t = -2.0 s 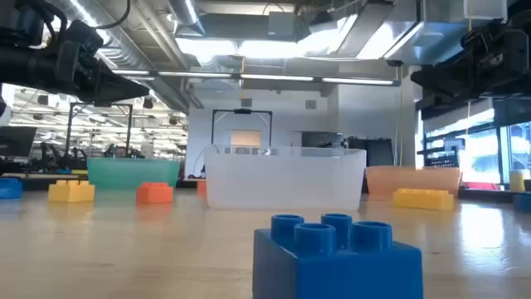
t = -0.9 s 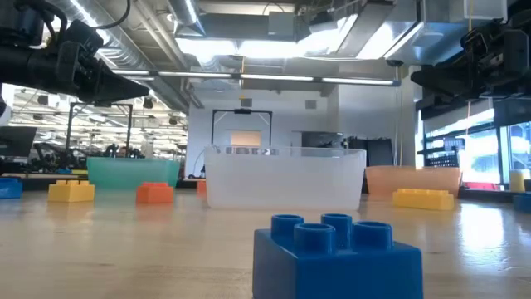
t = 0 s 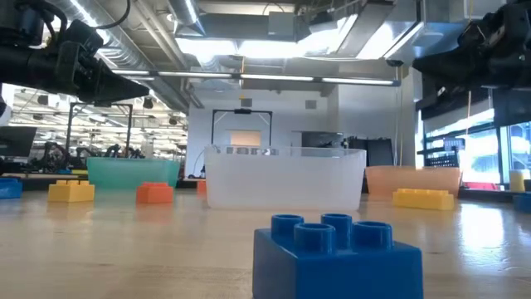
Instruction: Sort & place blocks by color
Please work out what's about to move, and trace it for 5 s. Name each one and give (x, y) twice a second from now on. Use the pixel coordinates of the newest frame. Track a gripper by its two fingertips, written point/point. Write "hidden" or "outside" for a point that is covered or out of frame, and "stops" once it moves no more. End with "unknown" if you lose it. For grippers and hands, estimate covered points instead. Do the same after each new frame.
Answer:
robot's right gripper: (413, 64)/(412, 64) (426, 71)/(426, 71) (451, 77)/(451, 78) (446, 92)/(450, 98) (436, 107)/(441, 113) (404, 105)/(411, 111) (405, 110)/(412, 116) (399, 109)/(415, 121) (398, 107)/(414, 121) (408, 166)/(424, 170) (416, 205)/(429, 203)

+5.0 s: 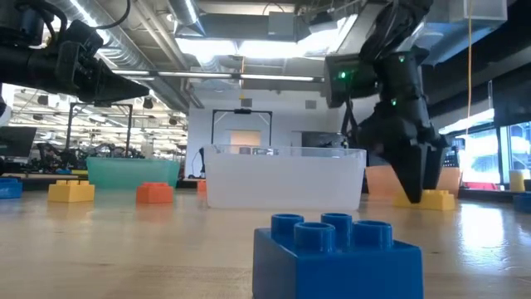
long yellow brick: (423, 199) (424, 199) (405, 180) (378, 124) (389, 130) (396, 152) hidden hidden hidden hidden hidden
robot's left gripper: (147, 91)/(147, 91) (147, 91)/(147, 91) (147, 91)/(147, 91) (142, 59)/(142, 59) (155, 69)/(155, 69) (172, 67)/(172, 67) (171, 67)/(171, 67) (171, 67)/(171, 67) (166, 71)/(166, 71) (141, 82)/(141, 82) (126, 80)/(126, 80)
robot's right gripper: (416, 205)/(429, 203) (420, 218)/(427, 216) (395, 187)/(403, 186) (370, 129)/(380, 128) (379, 135)/(390, 134) (387, 157)/(397, 156) (381, 176)/(395, 174) (381, 154)/(394, 152) (357, 94)/(360, 102) (379, 88)/(371, 104) (371, 80)/(362, 98)

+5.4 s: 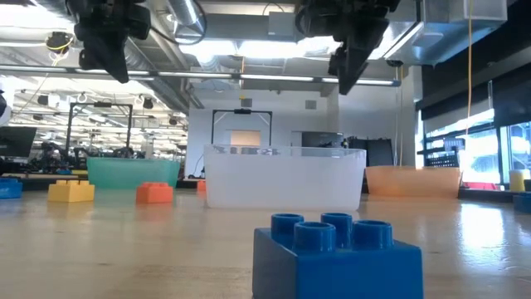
square yellow brick: (71, 192) (71, 192) (71, 192) (71, 192) (71, 192) (71, 192) (71, 192) (71, 192) (71, 192) (71, 192) (91, 169)
robot's left gripper: (126, 80)/(126, 80) (118, 77)/(121, 69) (115, 90)/(118, 68) (118, 83)/(92, 67) (102, 128)/(62, 121) (94, 168)/(55, 168) (86, 194)/(47, 198) (89, 195)/(55, 197) (96, 192)/(65, 197) (77, 203)/(51, 206) (90, 187)/(75, 186)
robot's right gripper: (350, 77)/(342, 95) (330, 71)/(324, 89) (325, 70)/(319, 87) (325, 70)/(319, 88) (317, 67)/(312, 85) (309, 60)/(303, 79) (311, 52)/(304, 74) (311, 52)/(304, 74) (311, 52)/(304, 74) (311, 52)/(304, 74) (296, 45)/(294, 69)

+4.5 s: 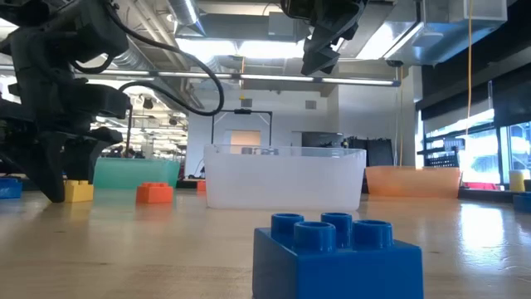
square yellow brick: (71, 192) (91, 169) (131, 107) (155, 58) (162, 37) (171, 19) (192, 9) (209, 3) (214, 3) (215, 6) (218, 14)
robot's left gripper: (77, 203)/(51, 206) (90, 187)/(75, 186) (136, 114)/(123, 105) (165, 59)/(155, 42) (168, 37)/(160, 20) (187, 16)/outside (204, 7)/outside (222, 5)/outside (224, 4)/outside (223, 2)/outside (232, 18)/outside
robot's right gripper: (311, 52)/(304, 74) (296, 45)/(294, 69) (279, 48)/(273, 70) (252, 27)/(237, 37) (248, 51)/(240, 52) (224, 16)/(217, 15) outside outside (204, 7)/(200, 4) (202, 5)/(200, 3) (209, 18)/(207, 17)

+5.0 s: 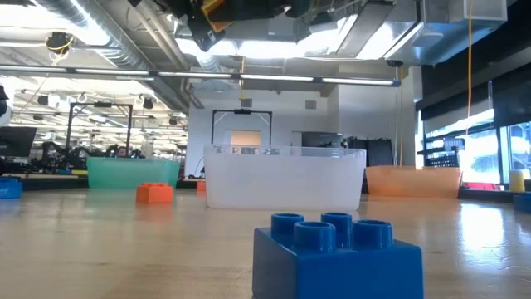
square yellow brick: (218, 14) (256, 41) (323, 79) (387, 126) (409, 157) (413, 168) hidden hidden hidden hidden hidden
robot's left gripper: (232, 18)/outside (215, 51)/(211, 39) (205, 60)/(201, 51) (203, 68)/(201, 63) (198, 74)/(202, 70) (196, 76)/(201, 72) (185, 84)/(187, 80) (124, 94)/(119, 82) (35, 137)/(29, 129) (1, 151)/outside (18, 153)/outside
robot's right gripper: (209, 18)/(207, 17) (239, 44)/(240, 45) (313, 85)/(319, 85) (385, 134)/(391, 132) (409, 169)/(415, 167) (402, 173)/(414, 171) (367, 138)/(377, 140) (349, 82)/(356, 86) (340, 69)/(345, 74) stops

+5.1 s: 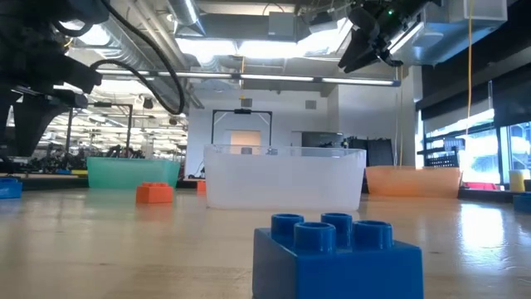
blue brick: (7, 188) (7, 188) (7, 188) hidden hidden (31, 150) (154, 100) (151, 139) (150, 168) (150, 179) (150, 179)
robot's left gripper: (21, 153)/outside (14, 168)/outside (15, 171)/outside (1, 184)/outside outside (40, 158)/(37, 156) (159, 105)/(163, 104) (153, 142)/(158, 143) (149, 159)/(158, 161) (151, 138)/(160, 136) (95, 83)/(104, 72)
robot's right gripper: (338, 68)/(344, 72) (338, 68)/(344, 73) (338, 68)/(344, 73) (338, 68)/(344, 73) (338, 68)/(344, 73) (338, 68)/(344, 73) (338, 68)/(344, 73) (338, 68)/(343, 72) (338, 68)/(343, 72) (338, 68)/(343, 72) (335, 52)/(334, 60)

